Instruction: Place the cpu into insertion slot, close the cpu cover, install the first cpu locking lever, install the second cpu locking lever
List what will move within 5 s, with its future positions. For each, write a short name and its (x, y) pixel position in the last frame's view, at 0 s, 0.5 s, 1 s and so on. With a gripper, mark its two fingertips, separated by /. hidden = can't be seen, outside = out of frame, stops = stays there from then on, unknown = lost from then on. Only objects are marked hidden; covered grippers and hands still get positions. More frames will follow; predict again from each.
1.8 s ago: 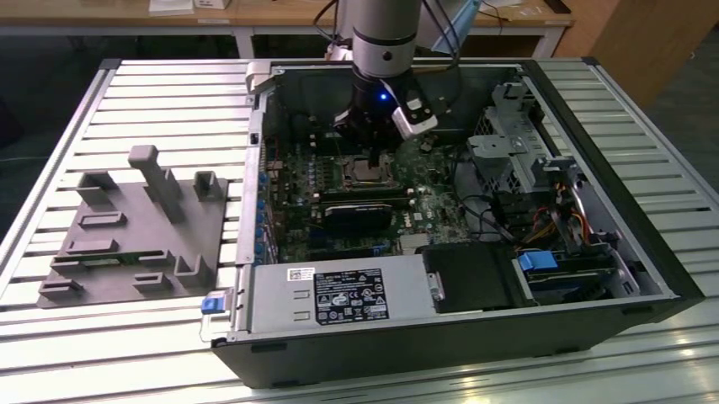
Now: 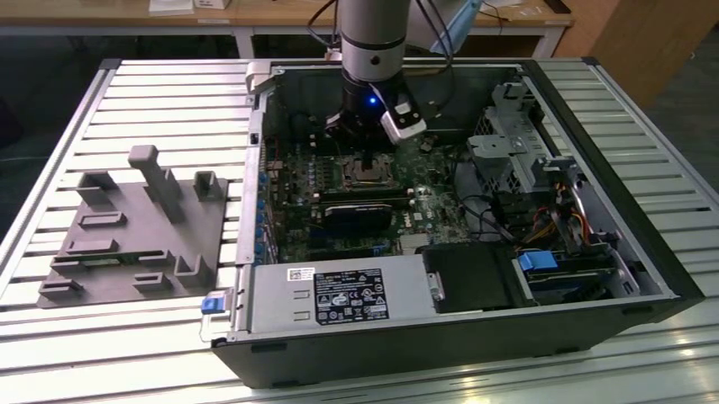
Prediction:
gripper: (368, 165)/(368, 165) (364, 167)/(364, 167) (359, 166)/(359, 166) stops

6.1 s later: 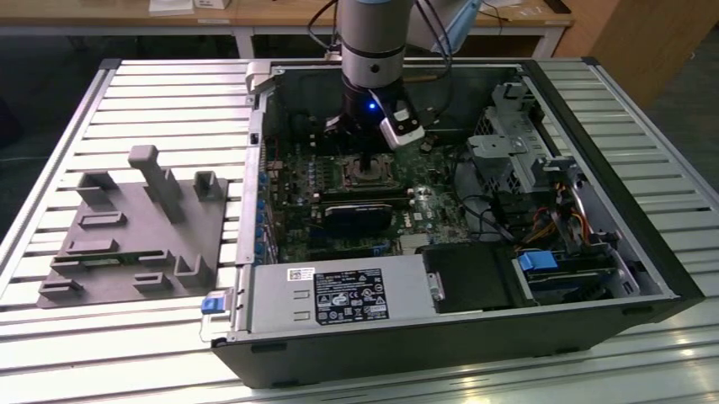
gripper: (367, 166)/(367, 166) (368, 164)/(368, 164) (369, 157)/(369, 157) (370, 151)/(370, 151) (370, 150)/(370, 150) (370, 150)/(370, 150) (370, 150)/(370, 150) (368, 150)/(368, 150) (364, 150)/(364, 150) (358, 150)/(358, 150) (351, 150)/(351, 150)

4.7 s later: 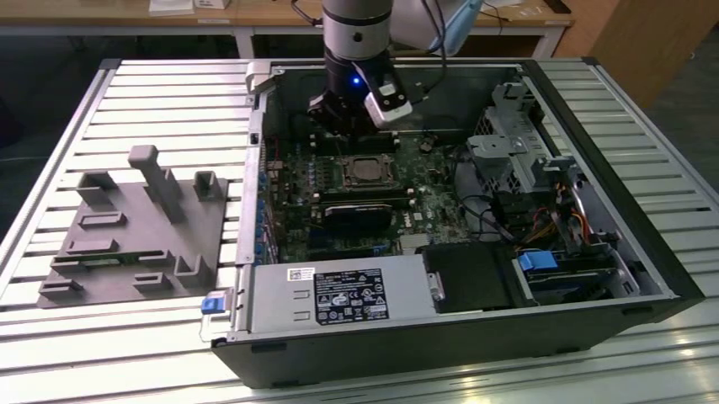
gripper: (355, 150)/(355, 150) (348, 151)/(347, 151) (339, 151)/(339, 151) (333, 151)/(333, 151) (328, 151)/(328, 151) (327, 150)/(327, 150) (328, 147)/(327, 147) (328, 143)/(328, 143) (328, 138)/(328, 138) (326, 135)/(326, 135) (323, 132)/(323, 132)

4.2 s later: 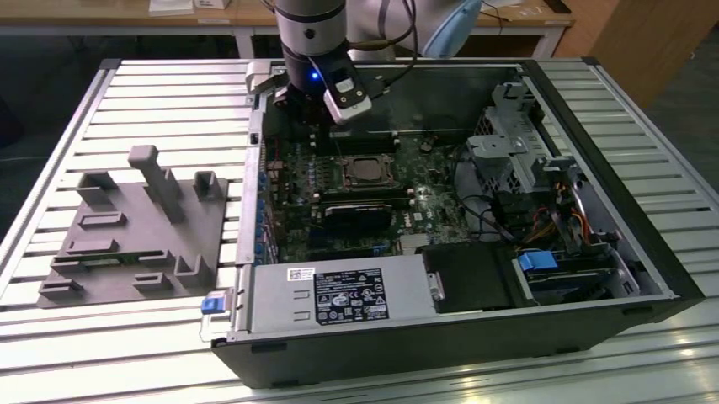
metal cpu locking lever: (337, 145) (337, 145) (337, 145) (337, 145) (338, 144) (340, 143) (343, 141) (357, 146) stops
gripper: (327, 138)/(327, 138) (324, 135)/(324, 135) (323, 130)/(323, 130) (323, 130)/(323, 130) (326, 131)/(326, 131) (331, 131)/(331, 131) (341, 131)/(341, 131) (352, 130)/(352, 130) (354, 130)/(354, 130) (355, 131)/(355, 131) (361, 132)/(361, 132)

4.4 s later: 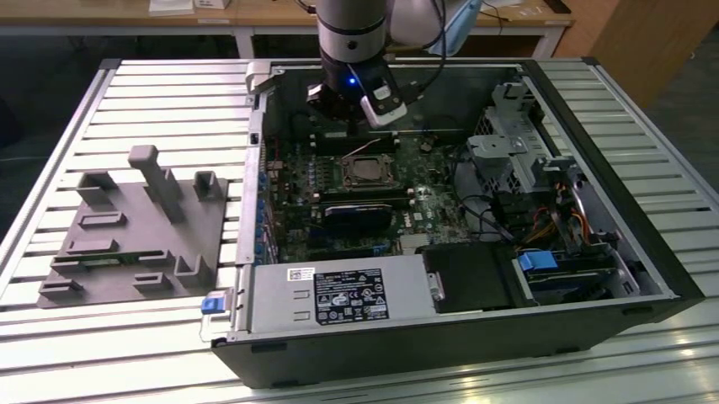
second metal cpu locking lever: (392, 172) (392, 172) (392, 172) (392, 172) (391, 171) (389, 170) (385, 171) (380, 172) (375, 174) stops
gripper: (354, 130)/(354, 130) (359, 132)/(359, 132) (367, 131)/(367, 131) (371, 132)/(371, 132) (371, 135)/(371, 135) (372, 139)/(372, 139) stops

